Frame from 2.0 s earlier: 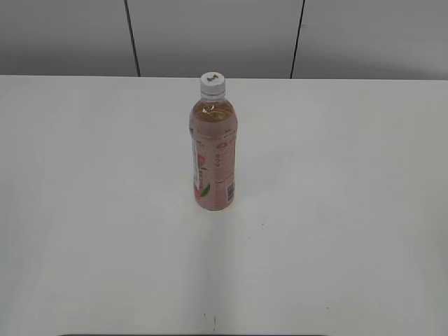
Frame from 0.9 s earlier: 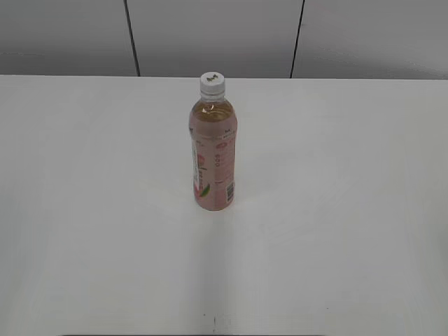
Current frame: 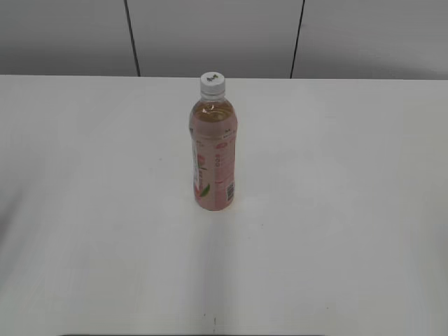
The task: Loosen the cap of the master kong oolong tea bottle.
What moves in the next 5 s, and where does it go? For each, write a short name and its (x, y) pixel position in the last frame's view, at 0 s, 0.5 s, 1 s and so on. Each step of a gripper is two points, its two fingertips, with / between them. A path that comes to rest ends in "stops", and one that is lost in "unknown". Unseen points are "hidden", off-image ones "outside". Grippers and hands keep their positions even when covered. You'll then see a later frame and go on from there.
white bottle cap: (212, 83) (212, 83) (212, 83) (212, 83) (212, 83) (214, 82) (209, 77) (211, 78) (218, 86) (224, 90) (228, 89)
robot's left gripper: outside (19, 128)/(36, 134) (113, 170)/(123, 182) (136, 140)/(154, 166) (189, 136)/(207, 160) (215, 127)/(232, 149) (219, 125)/(234, 139) (221, 128)/(236, 142) (229, 136)/(242, 154) (228, 136)/(240, 155) (220, 131)/(232, 152)
robot's right gripper: outside outside outside outside outside outside outside outside outside outside (391, 97)/(405, 111)

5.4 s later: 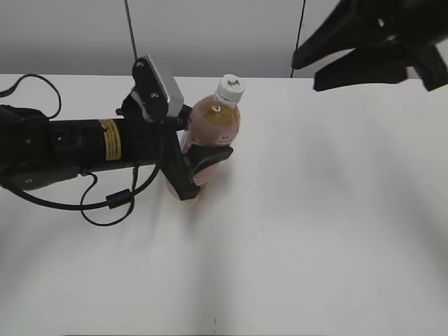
pink-labelled tea bottle: (204, 146) (200, 146) (197, 146) (197, 146) (196, 145) (195, 145) (195, 146) (194, 145) (198, 139) stops
white bottle cap: (230, 88) (229, 93) (229, 96) (228, 95) (227, 95) (226, 95) (227, 98) (224, 96) (224, 89) (223, 90) (222, 92)
robot's left gripper: (217, 125)/(229, 148) (213, 126)/(224, 150) (211, 127)/(222, 151) stops
robot's right gripper: (292, 64)/(310, 82) (229, 71)/(249, 88) (235, 83)/(257, 99) (225, 74)/(250, 96) (213, 81)/(238, 102) (218, 89)/(236, 103) (226, 103)/(241, 99) (234, 102)/(221, 83) (232, 90)/(214, 79) (234, 78)/(222, 70) (250, 83)/(234, 69)

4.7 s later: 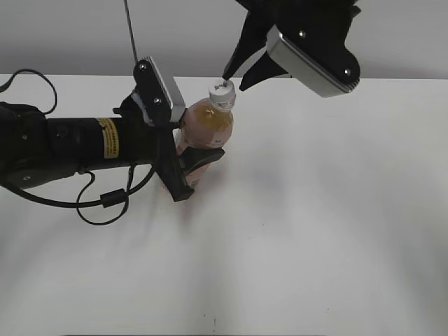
robot's right gripper: (241, 81)/(229, 73) (261, 68)/(245, 44) (227, 19)/(263, 18) (215, 50)/(254, 68) (206, 35)/(244, 54) (203, 46)/(240, 48) (209, 39)/(232, 17) (241, 57)/(257, 28) (225, 95)/(238, 68) (220, 99)/(232, 73) (225, 96)/(232, 81)

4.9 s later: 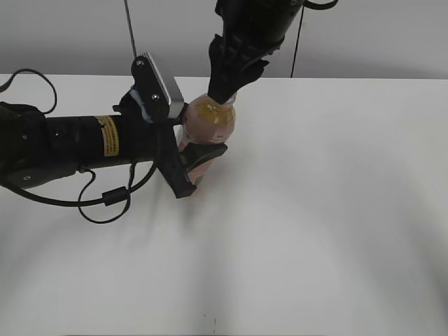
pink-labelled tea bottle: (202, 139) (203, 138) (211, 124) (209, 152) (210, 158) (208, 161) (206, 165) (202, 168) (200, 168) stops
robot's left gripper: (212, 120)/(224, 145) (212, 120)/(223, 144) (219, 96)/(235, 112) (216, 133)/(231, 148) (218, 136)/(233, 151) (213, 137)/(230, 153) (211, 137)/(229, 155) (194, 148)/(215, 168) (198, 154)/(217, 176) (158, 168)/(178, 185) (132, 194)/(154, 206)
robot's right gripper: (224, 95)/(230, 80) (235, 74)/(242, 59) (346, 98)/(361, 91) (336, 177)/(350, 172) (321, 207)/(338, 203) (316, 207)/(342, 201) (315, 209)/(342, 203) (312, 208)/(339, 204) (313, 201)/(340, 197) (316, 195)/(344, 190) (347, 189)/(378, 183)

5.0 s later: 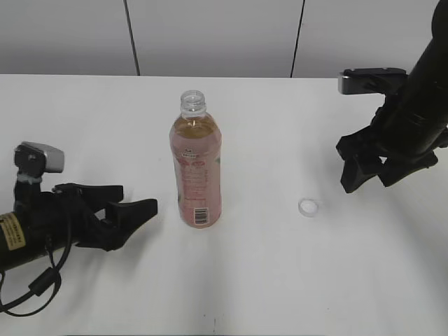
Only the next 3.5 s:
robot's left gripper: (132, 194)/(154, 206) (70, 121)/(99, 128) outside outside stops
robot's right gripper: (347, 189)/(378, 183) (377, 215)/(411, 208) (415, 218)/outside outside outside stops

